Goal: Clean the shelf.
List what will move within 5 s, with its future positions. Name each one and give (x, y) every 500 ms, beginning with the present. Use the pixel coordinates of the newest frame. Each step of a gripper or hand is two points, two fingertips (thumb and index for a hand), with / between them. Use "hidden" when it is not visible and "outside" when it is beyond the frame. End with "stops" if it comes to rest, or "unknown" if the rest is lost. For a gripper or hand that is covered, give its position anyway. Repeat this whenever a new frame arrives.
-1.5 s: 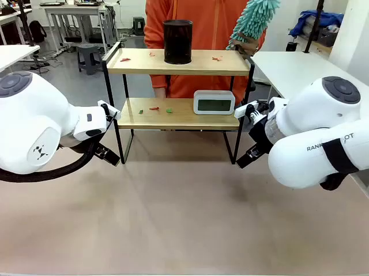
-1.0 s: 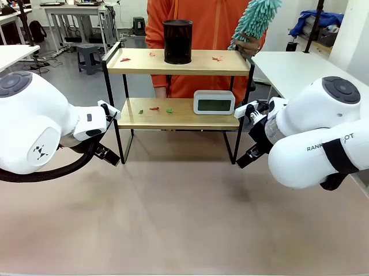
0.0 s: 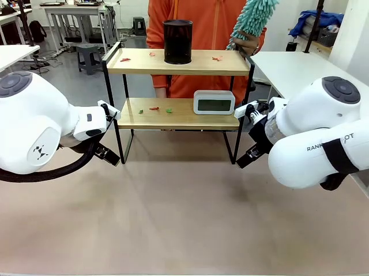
turquoise duster: (258, 10) (257, 10) (256, 10) (256, 10) (255, 10) (256, 11) (259, 14) (265, 24) (274, 42) (282, 60) (286, 71)
hand on the right: (239, 31)/(231, 39) (238, 31)/(231, 39) (238, 31)/(230, 39) (238, 31)/(230, 39) (238, 31)/(229, 39) (237, 32)/(230, 40) (240, 36)/(234, 42) (246, 43)/(239, 49) (250, 52)/(245, 59) (254, 61)/(250, 70) (257, 67)/(254, 76)
robot's left gripper: (116, 165)/(97, 152) (110, 164)/(91, 151) (85, 144)/(60, 129) (80, 152)/(57, 136) (87, 150)/(66, 136) (24, 114)/(27, 121) outside/(3, 126) outside stops
robot's right gripper: (257, 151)/(238, 164) (250, 165)/(231, 175) (300, 143)/(278, 131) (277, 159)/(254, 152) (279, 157)/(256, 150) (308, 130)/(292, 110) outside outside outside outside (325, 104)/(327, 68)

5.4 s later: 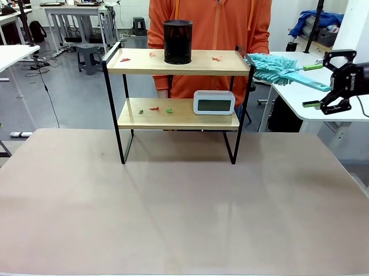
turquoise duster: (283, 71) (281, 70) (281, 70) (281, 70) (282, 70) (284, 68) (336, 69) (363, 106) (368, 112) stops
white digital clock: (214, 102) (214, 102) (214, 102) (214, 102) (214, 102) (214, 102) (214, 102) (214, 102) (214, 102) (214, 102) (208, 66)
hand on the left: (167, 115)/(164, 125) (167, 115)/(164, 125) (167, 115)/(164, 125) (167, 115)/(164, 125) (167, 115)/(163, 126) (165, 116)/(162, 126) (157, 118)/(154, 128) (152, 120)/(149, 130) (152, 120)/(150, 129) (157, 117)/(155, 127) (156, 117)/(154, 128)
hand on the right: (258, 68)/(254, 77) (258, 67)/(254, 76) (258, 67)/(254, 76) (258, 67)/(254, 76) (259, 68)/(255, 77) (264, 76)/(259, 83) (238, 101)/(240, 110) (231, 110)/(234, 118) (209, 92)/(217, 100) (206, 88)/(210, 100) (206, 57)/(203, 65)
robot's right gripper: (303, 104)/(303, 70) (305, 100)/(307, 67) (302, 95)/(306, 62) (298, 90)/(301, 65) (296, 83)/(297, 75) (298, 81)/(298, 76) outside outside outside stops

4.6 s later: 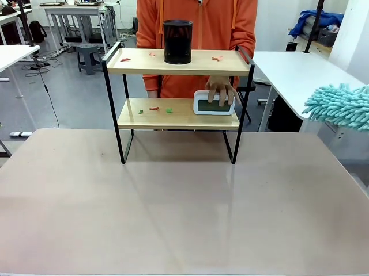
turquoise duster: (368, 112) (366, 111) (363, 110) (328, 133) (287, 149) (269, 144) (247, 115) (220, 114) (217, 114) (212, 113) (206, 112)
white digital clock: (214, 102) (206, 57) (199, 11) (195, 5) (198, 3) (210, 0) (222, 0) stops
hand on the left: (159, 116)/(156, 126) (156, 117)/(154, 128) (153, 119)/(151, 129) (151, 120)/(149, 129) (151, 119)/(149, 129) (157, 116)/(155, 127) (167, 114)/(164, 125) stops
hand on the right: (206, 88)/(210, 102) (205, 49)/(201, 56) (204, 10)/(193, 10) (203, 7)/(189, 6) (207, 4)/(193, 4) (218, 0)/(200, 2) (232, 0)/(213, 2) (235, 0)/(216, 3) stops
robot's right gripper: outside outside outside outside (331, 175)/(330, 176) (325, 173)/(323, 174) (281, 142)/(278, 142) (241, 140)/(238, 141) (239, 139)/(236, 139) (240, 137)/(236, 137) (228, 136)/(224, 136)

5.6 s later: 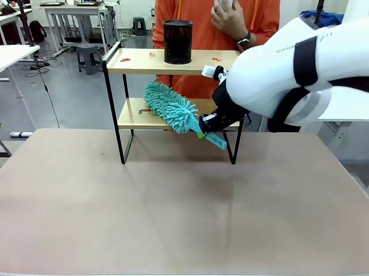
turquoise duster: (180, 113) (176, 117) (192, 121) (223, 118) (311, 116) (311, 122) (294, 124) (255, 123) (226, 118) (201, 112) (191, 120)
dark green paper scrap: (140, 112) hidden hidden (131, 118) (131, 118) (131, 118) (131, 118) (131, 118) (131, 118) (131, 118) (127, 144)
red paper scrap: (146, 109) (131, 124) hidden (131, 124) (131, 124) (131, 124) (131, 124) (131, 124) (131, 124) (131, 124) (129, 142)
bright green paper scrap: (154, 113) (145, 149) (156, 169) stops
robot's right gripper: (203, 136)/(200, 136) (214, 135)/(212, 136) (240, 137)/(240, 137) (265, 143)/(265, 142) outside (368, 157)/outside (358, 158)/(359, 157) (298, 151)/(297, 150) (257, 142)/(255, 141) (227, 134)/(225, 133) (207, 137)/(204, 137)

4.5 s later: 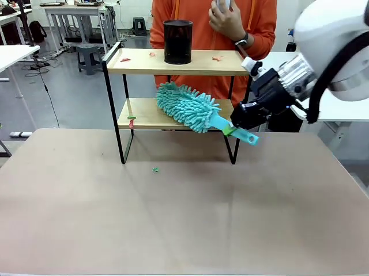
turquoise duster: (201, 112) (191, 120) (182, 129) (205, 122) (281, 102) (368, 92) (368, 117) stops
white digital clock: (223, 0) (223, 0) (223, 0) (222, 0) (222, 0) (222, 2) (215, 28) (204, 77) (207, 100) (210, 102) (210, 102)
black mesh pen holder: (178, 42) (178, 42) (178, 42) (178, 42) (178, 42) (178, 42) (178, 42) (178, 42) (178, 42) (178, 42) (178, 30)
dark green paper scrap: (131, 118) (127, 144) (123, 170) (122, 175) stops
red paper scrap: (131, 124) (129, 142) (127, 161) (127, 164) stops
hand on the left: (166, 114)/(163, 125) (166, 114)/(163, 125) (167, 114)/(164, 125) (167, 114)/(164, 125) (166, 114)/(164, 125) (166, 114)/(163, 125) (166, 114)/(163, 125) (166, 114)/(163, 125) (165, 113)/(162, 124) (163, 114)/(160, 124) (159, 115)/(156, 125)
hand on the right: (232, 0)/(213, 2) (232, 0)/(213, 2) (232, 0)/(213, 2) (232, 0)/(213, 2) (231, 0)/(212, 2) (231, 1)/(214, 2) (221, 23)/(211, 24) (204, 65)/(206, 71) (205, 70)/(212, 77) (202, 32)/(205, 49) (190, 4)/(189, 25)
robot's right gripper: (227, 134)/(225, 133) (207, 137)/(204, 137) (220, 147)/(219, 146) (246, 139)/(246, 138) (342, 130)/(344, 127) outside outside outside stops

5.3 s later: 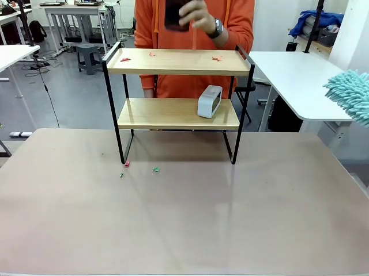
turquoise duster: (368, 115) (361, 52) (258, 42) (265, 45) (254, 42) (248, 52) (215, 53) (182, 54) (175, 60) (192, 60) (238, 28)
black mesh pen holder: (178, 11) (186, 18) (181, 21) (187, 12) (197, 5) (214, 5) hidden hidden hidden (214, 3) hidden
red paper scrap: (125, 60) (125, 60) (125, 60) (125, 60) (125, 60) (125, 60) (125, 60) (125, 60) (124, 103) (122, 164) (116, 186)
small pink paper scrap: (152, 55) (152, 55) (152, 55) (152, 55) (152, 55) (152, 55) (145, 56) (139, 57) (131, 102) (124, 166) (122, 186)
orange paper scrap: (217, 59) (217, 59) (217, 59) (217, 59) (217, 59) (217, 59) (186, 59) (154, 60) (137, 108) (131, 171) (131, 170)
hand on the left: (155, 116)/(153, 126) (149, 118)/(146, 128) (147, 121)/(144, 129) (149, 120)/(146, 129) (155, 118)/(152, 128) (168, 115)/(165, 125) (173, 112)/(170, 122) (179, 109)/(175, 120) outside outside outside
hand on the right: (187, 0)/(180, 13) (187, 6)/(182, 23) (180, 3)/(176, 20) (193, 0)/(183, 13) (202, 0)/(191, 5) (220, 0)/(210, 5) (231, 3)/(220, 9) (241, 6)/(231, 13) (234, 4)/(224, 9) (219, 1)/(209, 4) (221, 8)/(212, 13)
robot's right gripper: outside outside (280, 71)/(277, 69) (286, 75)/(283, 73) (270, 65)/(267, 64) (265, 73)/(261, 72) (234, 80)/(230, 79) (197, 78)/(194, 77) (200, 77)/(197, 76) (247, 71)/(246, 68) (286, 55)/(287, 50)

